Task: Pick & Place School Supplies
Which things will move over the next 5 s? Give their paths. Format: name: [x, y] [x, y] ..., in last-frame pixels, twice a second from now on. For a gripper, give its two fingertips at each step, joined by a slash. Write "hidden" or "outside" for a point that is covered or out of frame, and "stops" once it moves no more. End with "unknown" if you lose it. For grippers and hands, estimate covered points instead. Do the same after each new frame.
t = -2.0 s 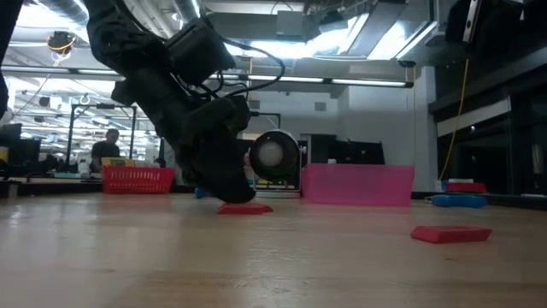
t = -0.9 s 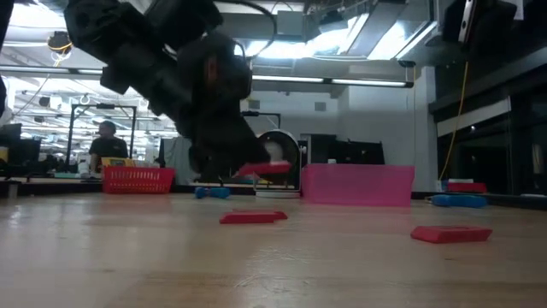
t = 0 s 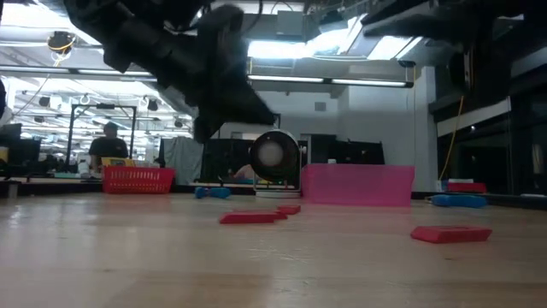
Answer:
red eraser: [288, 210] [288, 210] [288, 210] [288, 210] [290, 210] [292, 210] [292, 210] [279, 204] [277, 203] hidden hidden
robot's left gripper: [275, 124]/[275, 122] [286, 153]/[296, 135] [299, 184]/[317, 170] [280, 200]/[300, 189] [281, 208]/[301, 197] [289, 204]/[309, 192] [292, 209]/[312, 197] [274, 221]/[293, 213] [263, 225]/[277, 221] [271, 211]/[273, 210] [275, 61]/[276, 59]
robot's right gripper: [361, 24]/[363, 34] [356, 24]/[363, 48] outside/[382, 27] [382, 1]/[387, 29] [382, 2]/[387, 30] [382, 3]/[388, 31] [383, 5]/[388, 33] [383, 5]/[389, 33] [384, 6]/[390, 34] [386, 4]/[391, 33] outside

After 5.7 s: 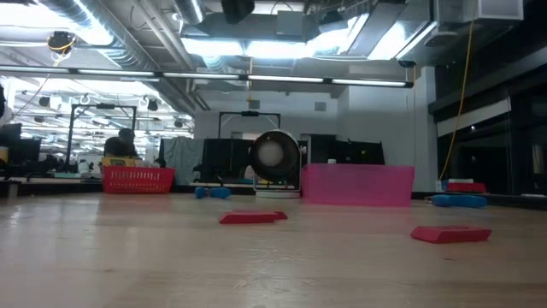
robot's left gripper: outside outside outside outside outside outside [204, 52]/[205, 30] outside outside stops

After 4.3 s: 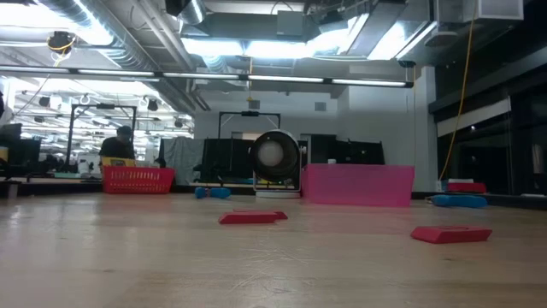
red eraser: [451, 234] [451, 234] [451, 234] [451, 234] [451, 234] [452, 234] [453, 234] [457, 235] [470, 238] [479, 240] [481, 240]
robot's left gripper: outside outside outside [222, 18]/[223, 2] outside outside stops
robot's right gripper: outside outside outside outside/[482, 35] outside/[488, 134] [509, 199]/[452, 215] [480, 208]/[436, 217] [508, 224]/[460, 232] [489, 173]/[448, 191] [501, 174]/[454, 195] [494, 216]/[452, 223]

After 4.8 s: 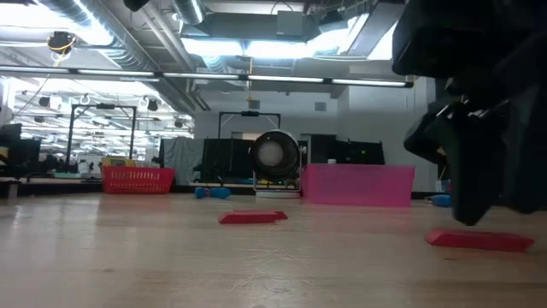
red eraser: [479, 240] [485, 240] [491, 239] [497, 239] [486, 238] [498, 237] [510, 236] [515, 239] stops
robot's right gripper: [509, 207]/[460, 220] [508, 225]/[464, 231] [499, 251]/[460, 250] [467, 255]/[440, 251] [458, 258]/[448, 255] [454, 242]/[453, 242] [483, 234]/[483, 234] [499, 179]/[499, 179] [540, 194]/[512, 196] outside/[516, 224] [538, 235]/[505, 233]

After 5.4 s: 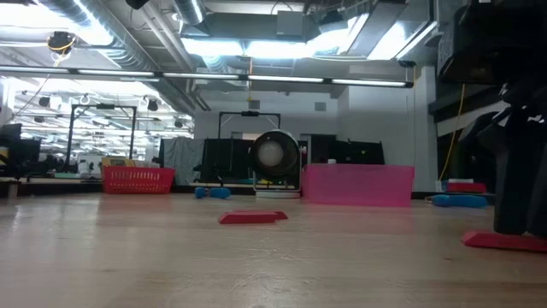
red eraser: [515, 242] [522, 233] [516, 230] hidden hidden hidden hidden hidden hidden hidden hidden
robot's left gripper: outside outside outside outside [197, 2]/outside [198, 3]/outside [201, 8]/outside [182, 26]/[182, 12] [166, 34]/[166, 19] stops
robot's right gripper: [541, 247]/[508, 244] [524, 252]/[496, 247] [504, 249]/[499, 248] outside outside outside outside/[352, 13] [268, 138]/[264, 159] [267, 196]/[262, 206] [261, 173]/[257, 185] [273, 194]/[269, 202]

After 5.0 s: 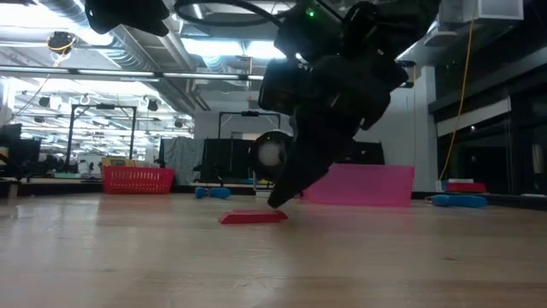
red eraser: [260, 215] [260, 215] [254, 211] [247, 208] [260, 192] hidden hidden hidden hidden hidden hidden
robot's left gripper: [166, 35]/[167, 20] [166, 35]/[168, 20] [166, 35]/[168, 20] [167, 35]/[169, 20] [166, 35]/[169, 20] [167, 35]/[168, 21] [179, 21]/[180, 5] [196, 18]/outside [254, 157]/[257, 139] [251, 204]/[253, 192] [248, 214]/[251, 206]
robot's right gripper: [273, 194]/[269, 202] [261, 201]/[259, 208] [257, 207]/[257, 213] [259, 212]/[259, 216] [257, 212]/[257, 212] [503, 96]/[499, 98] outside outside outside outside outside

